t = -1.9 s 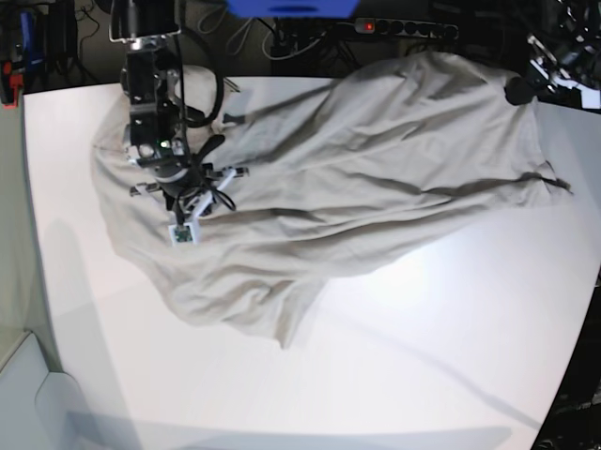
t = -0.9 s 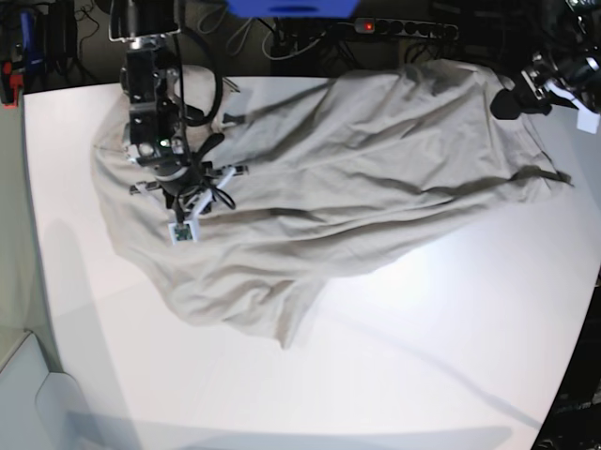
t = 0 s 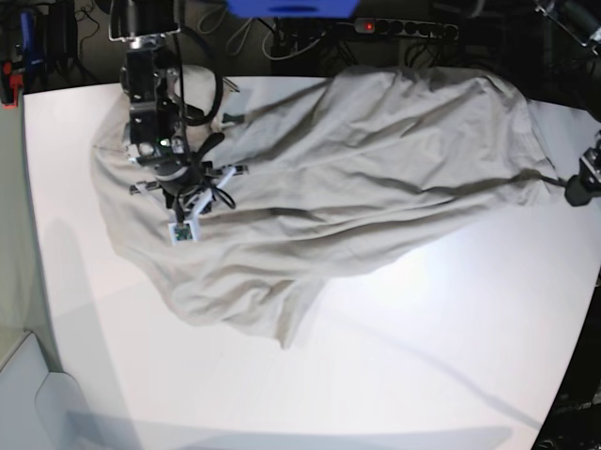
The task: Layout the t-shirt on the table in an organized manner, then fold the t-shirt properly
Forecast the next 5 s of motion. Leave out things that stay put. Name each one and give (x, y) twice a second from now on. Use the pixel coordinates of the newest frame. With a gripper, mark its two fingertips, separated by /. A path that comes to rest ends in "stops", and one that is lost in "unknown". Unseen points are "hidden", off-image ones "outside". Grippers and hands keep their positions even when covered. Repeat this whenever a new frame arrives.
robot's left gripper: (594, 176)/(571, 199) (551, 174)/(523, 197) (525, 169)/(515, 192) (525, 178)/(518, 200) (531, 197)/(525, 220) (521, 186)/(514, 209) (532, 185)/(526, 209) (537, 224)/(535, 249) (577, 249)/(555, 264) (562, 227)/(529, 208) (540, 202)/(512, 176)

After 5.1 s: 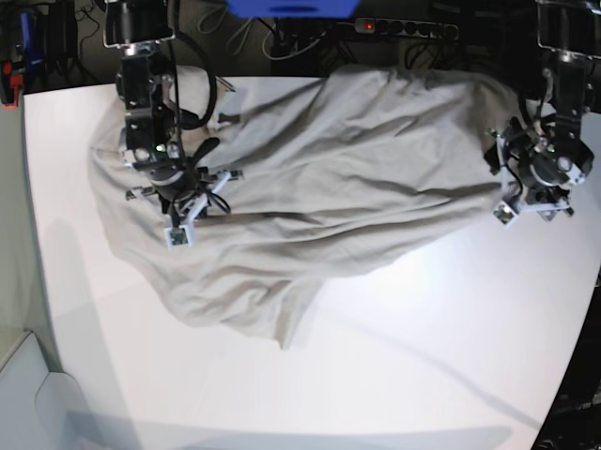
light grey t-shirt: (304, 191) (303, 192) (303, 193) (303, 193) (302, 193) (302, 194) (316, 196) stops
robot's left gripper: (523, 199)/(496, 172) (529, 209)/(501, 186) (529, 215)/(501, 192) (530, 220)/(504, 194) (529, 218)/(503, 194) (509, 210)/(508, 209) (534, 259)/(533, 258) (542, 271)/(533, 266) (558, 275)/(518, 258) (434, 205)/(392, 187) (425, 167)/(413, 161)
robot's right gripper: (203, 213)/(202, 213) (203, 213)/(202, 213) (203, 213)/(202, 213) (200, 213)/(199, 213) (200, 213)/(199, 213) (200, 213)/(199, 213) (199, 213)/(198, 214) (199, 213)/(198, 214) (198, 214)/(197, 214) (190, 245)/(189, 245) (187, 245)/(186, 245)

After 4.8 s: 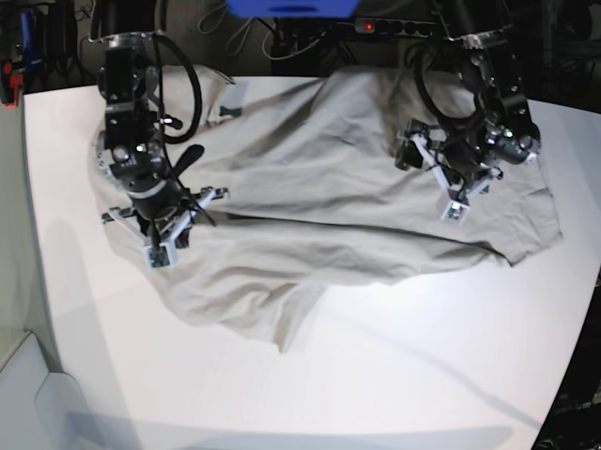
light grey t-shirt: (319, 196) (322, 195) (350, 190) (376, 186) (378, 186) (378, 184) (381, 169) (380, 166) (379, 166) stops
robot's left gripper: (437, 175)/(402, 161) (440, 159)/(438, 158) (500, 139)/(499, 139) (509, 134)/(508, 134) (509, 134)/(508, 134) (514, 130)/(513, 129) (525, 130)/(524, 129) stops
robot's right gripper: (187, 245)/(185, 245) (187, 246)/(185, 247) (207, 271)/(205, 271) (257, 297)/(236, 303) (306, 320)/(280, 330) (287, 291)/(273, 296) (260, 263)/(258, 264) (248, 238)/(241, 241) (250, 255)/(220, 268) (269, 280)/(243, 294) (264, 275)/(244, 284)

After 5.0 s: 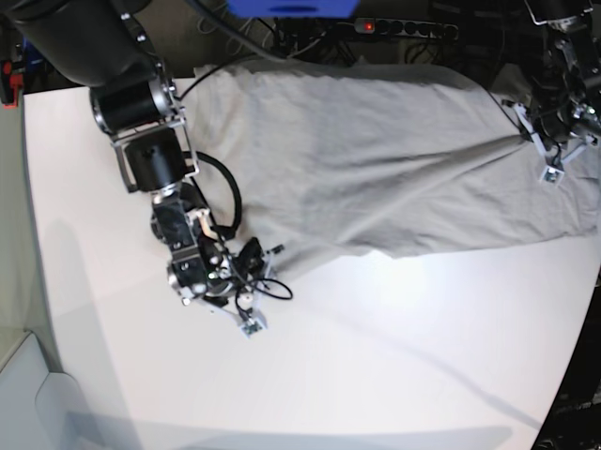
robot's left gripper: (525, 132)/(524, 131) (519, 133)/(518, 132) (519, 135)/(518, 134) (519, 135)/(518, 134) (518, 135)/(517, 134) (518, 135)/(517, 135) (517, 135)/(516, 135) (518, 143)/(517, 143) (520, 154)/(519, 154) (520, 156)/(519, 156) (523, 161)/(522, 161)
robot's right gripper: (264, 275)/(243, 286) (255, 290)/(254, 291) (267, 233)/(265, 234) (238, 196)/(237, 197) (237, 207)/(209, 226) (253, 251)/(252, 251) (264, 247)/(263, 248) (273, 289)/(272, 289) (280, 342)/(279, 342) (265, 204)/(264, 204) (250, 224)/(250, 224)

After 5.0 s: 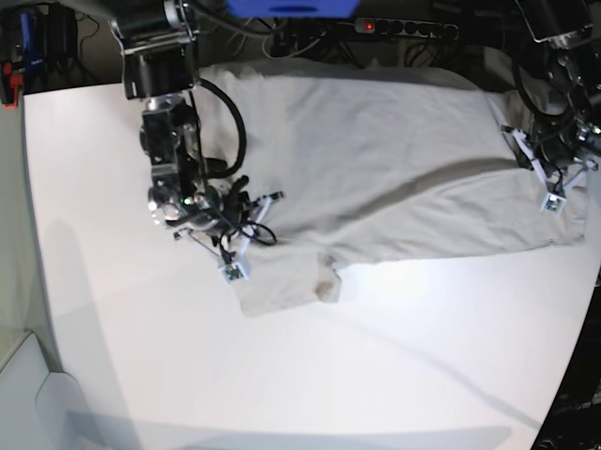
light grey t-shirt: (366, 172) (351, 182) (341, 189) (336, 194) (330, 198) (325, 201) (325, 201) (324, 203) (321, 215) stops
robot's left gripper: (523, 161)/(522, 161) (533, 165)/(494, 147) (553, 138)/(512, 127) (534, 180)/(496, 173) (566, 221)/(527, 214) (581, 211)/(537, 205) (532, 167)/(522, 165) (510, 155)/(510, 155) (505, 188)/(505, 188) (540, 202)/(539, 202) (514, 191)/(513, 191)
robot's right gripper: (250, 224)/(250, 224) (229, 259)/(228, 259) (204, 273)/(204, 273) (205, 275)/(204, 275) (187, 282)/(186, 282) (164, 303)/(163, 303) (158, 233)/(158, 233) (166, 205)/(166, 205) (171, 269)/(170, 269) (142, 282)/(141, 282) (153, 273)/(152, 273)

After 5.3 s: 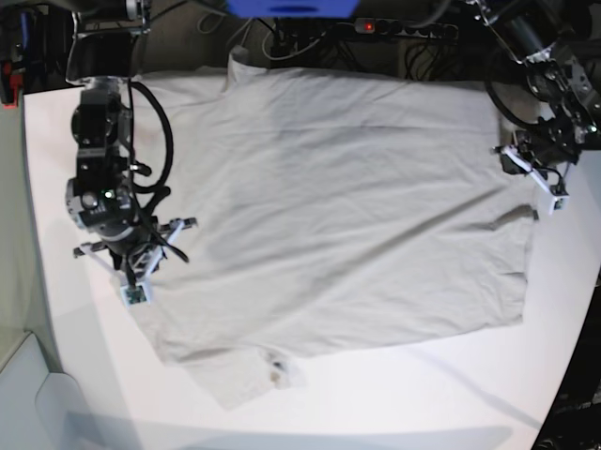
robot's left gripper: (507, 168)/(507, 168) (514, 199)/(514, 199) (537, 216)/(537, 216) (540, 280)/(530, 281) (497, 277)/(481, 281) (512, 287)/(494, 293) (556, 320)/(539, 330) (526, 262)/(509, 271) (513, 278)/(495, 285) (560, 339)/(543, 350) (558, 263)/(543, 276)
robot's right gripper: (156, 266)/(155, 266) (157, 263)/(156, 263) (158, 253)/(157, 253) (168, 228)/(167, 228) (168, 222)/(167, 222) (168, 222)/(167, 222) (166, 222)/(165, 222) (167, 224)/(166, 224) (167, 223)/(167, 223) (168, 219)/(167, 220) (169, 235)/(168, 235)

